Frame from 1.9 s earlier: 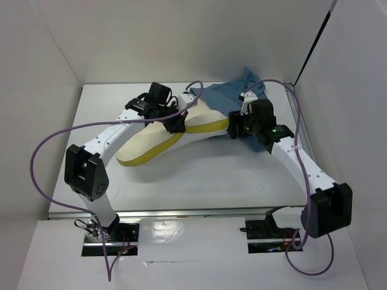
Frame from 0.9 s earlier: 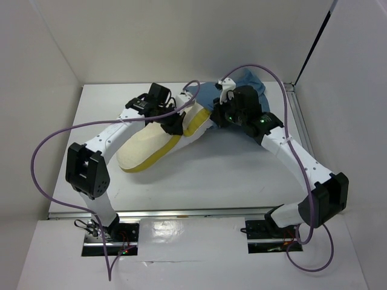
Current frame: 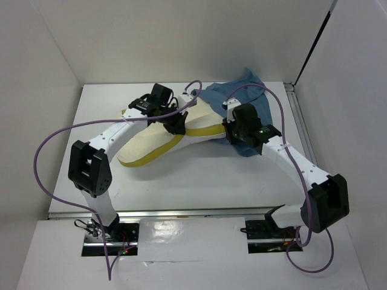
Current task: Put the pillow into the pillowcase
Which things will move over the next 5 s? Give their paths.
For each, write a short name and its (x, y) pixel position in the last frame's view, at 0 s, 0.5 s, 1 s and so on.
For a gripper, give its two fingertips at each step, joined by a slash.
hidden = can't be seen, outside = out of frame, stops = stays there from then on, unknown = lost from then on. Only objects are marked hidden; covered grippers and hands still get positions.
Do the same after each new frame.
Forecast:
cream pillow with yellow edge: (172, 129) (170, 128) (170, 127) (173, 127) (174, 127) (171, 127) (172, 124) (175, 122) (176, 120) (178, 113) (182, 113)
blue pillowcase: (240, 111) (241, 112) (241, 114) (241, 114) (241, 114) (241, 112) (243, 119) (247, 127) (247, 132) (245, 134) (243, 136)
robot's left gripper: (185, 132)/(185, 132) (185, 132)/(185, 132) (186, 132)/(186, 132) (188, 131)/(188, 131) (188, 131)/(188, 131) (187, 133)/(187, 133) (184, 129)/(184, 129) (193, 129)/(193, 129) (194, 126)/(194, 126) (189, 110)/(189, 110) (195, 115)/(195, 115)
robot's right gripper: (227, 137)/(228, 136) (220, 121)/(220, 121) (216, 130)/(222, 127) (227, 123)/(237, 120) (231, 117)/(231, 117) (206, 122)/(206, 122) (201, 134)/(201, 134) (199, 130)/(199, 130) (191, 126)/(191, 126) (190, 122)/(190, 122) (181, 119)/(181, 119)

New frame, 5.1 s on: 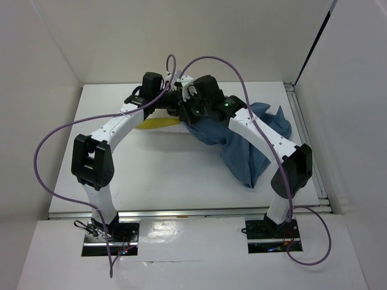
cream pillow with yellow edge: (183, 114) (184, 118) (185, 122) (188, 127) (190, 127) (188, 125) (185, 123) (185, 125) (184, 129) stops
blue pillowcase: (242, 137) (242, 138) (242, 139) (242, 144) (238, 147) (236, 146) (235, 145) (230, 148) (227, 149) stops
robot's left gripper: (196, 114)/(196, 114) (198, 112)/(198, 112) (200, 114)/(200, 114) (200, 127)/(200, 127) (204, 128)/(204, 128) (199, 126)/(199, 126) (187, 131)/(187, 131) (169, 130)/(180, 130) (158, 121)/(176, 125) (171, 83)/(178, 84) (176, 99)/(176, 99)
robot's right gripper: (179, 119)/(179, 119) (176, 118)/(176, 118) (172, 117)/(172, 117) (170, 125)/(170, 125) (159, 122)/(159, 122) (156, 127)/(164, 118) (177, 99)/(189, 88) (219, 112)/(221, 111) (203, 116)/(203, 116) (213, 142)/(213, 142) (218, 139)/(218, 139)

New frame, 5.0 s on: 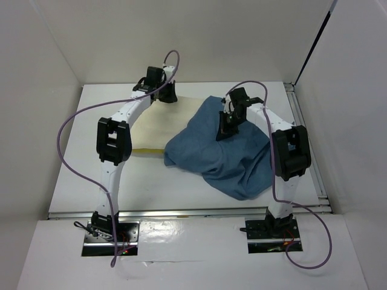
cream pillow with yellow edge: (186, 130) (186, 136) (185, 139) (184, 140) (185, 143) (188, 147) (191, 150) (191, 145) (190, 138) (188, 131) (188, 128)
blue pillowcase: (226, 147) (234, 133) (236, 126) (236, 129) (236, 130) (236, 129) (236, 128) (236, 126) (235, 123) stops
robot's left gripper: (176, 99)/(176, 99) (171, 115)/(171, 115) (168, 129)/(174, 130) (152, 106)/(164, 107) (161, 122)/(167, 120) (163, 138)/(164, 131) (164, 142)/(166, 137) (166, 138)/(166, 138) (163, 101)/(163, 101) (171, 101)/(171, 101) (176, 100)/(176, 100)
robot's right gripper: (218, 139)/(218, 139) (227, 130)/(227, 130) (227, 123)/(227, 123) (227, 130)/(227, 130) (227, 131)/(227, 131) (225, 131)/(225, 131) (224, 130)/(224, 130) (223, 130)/(223, 130) (211, 98)/(215, 98) (211, 66)/(217, 66) (192, 76)/(201, 72)

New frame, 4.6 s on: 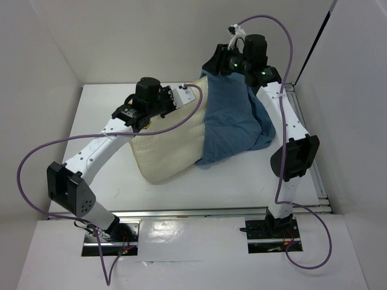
blue pillowcase: (235, 119) (237, 121) (238, 121) (239, 121) (238, 120) (238, 120) (237, 121) (235, 119) (231, 117) (227, 111) (221, 104)
robot's right gripper: (203, 67)/(210, 66) (195, 79)/(204, 75) (203, 77)/(215, 72) (201, 74)/(212, 69) (199, 68)/(210, 61) (216, 65)/(228, 60) (212, 75)/(223, 70) (215, 78)/(215, 78) (179, 92)/(179, 92) (171, 89)/(171, 89) (168, 90)/(168, 90)

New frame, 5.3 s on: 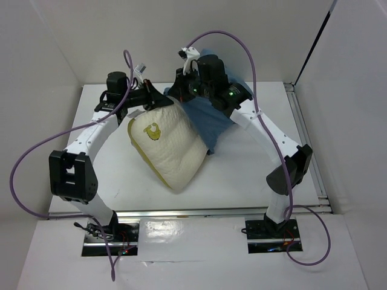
cream pillow with yellow edge: (181, 129) (186, 124) (187, 123) (194, 124) (192, 127) (192, 128) (194, 129) (196, 129) (198, 125) (200, 120) (200, 120)
blue pillowcase: (213, 100) (219, 92) (209, 90) (210, 98) (206, 101) (208, 101) (213, 99) (219, 100) (226, 107) (233, 113) (233, 114)
robot's left gripper: (172, 101)/(172, 101) (176, 95)/(176, 95) (175, 95)/(175, 95) (157, 106)/(159, 100) (143, 88)/(151, 87) (179, 121)/(179, 121) (192, 136)/(192, 136) (195, 147)/(195, 147) (182, 136)/(182, 136) (165, 113)/(172, 122) (173, 127)/(181, 142)
robot's right gripper: (168, 93)/(168, 93) (158, 93)/(158, 93) (150, 98)/(151, 97) (148, 101)/(160, 96) (191, 88)/(196, 85) (213, 102)/(213, 102) (215, 112)/(215, 112) (224, 118)/(224, 118) (228, 124)/(228, 124) (223, 129)/(223, 129) (221, 114)/(226, 111)

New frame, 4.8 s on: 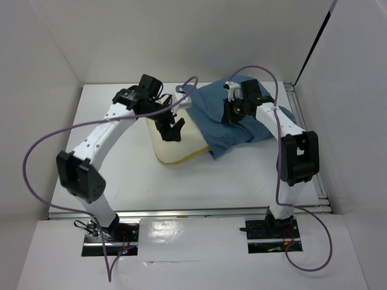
cream pillow with yellow edge: (200, 120) (200, 120) (200, 120) (200, 120) (202, 118) (211, 108) (214, 103) stops
blue pillowcase: (233, 114) (233, 114) (233, 114) (233, 114) (235, 112) (244, 102) (252, 98) (254, 97) (250, 99) (246, 103) (244, 104)
robot's left gripper: (174, 123)/(180, 139) (176, 147)/(183, 163) (169, 155)/(175, 174) (168, 150)/(175, 168) (175, 154)/(175, 154) (182, 122)/(182, 122) (188, 111)/(188, 111) (183, 112)/(183, 112) (182, 109)/(182, 109) (189, 99)/(189, 99) (195, 107)/(195, 107)
robot's right gripper: (223, 121)/(223, 121) (210, 108)/(224, 97) (211, 124)/(226, 114) (211, 125)/(226, 116) (212, 131)/(226, 122) (215, 138)/(228, 128) (222, 126)/(236, 119) (228, 116)/(228, 116) (185, 112)/(185, 112) (173, 114)/(173, 114) (172, 117)/(172, 117)

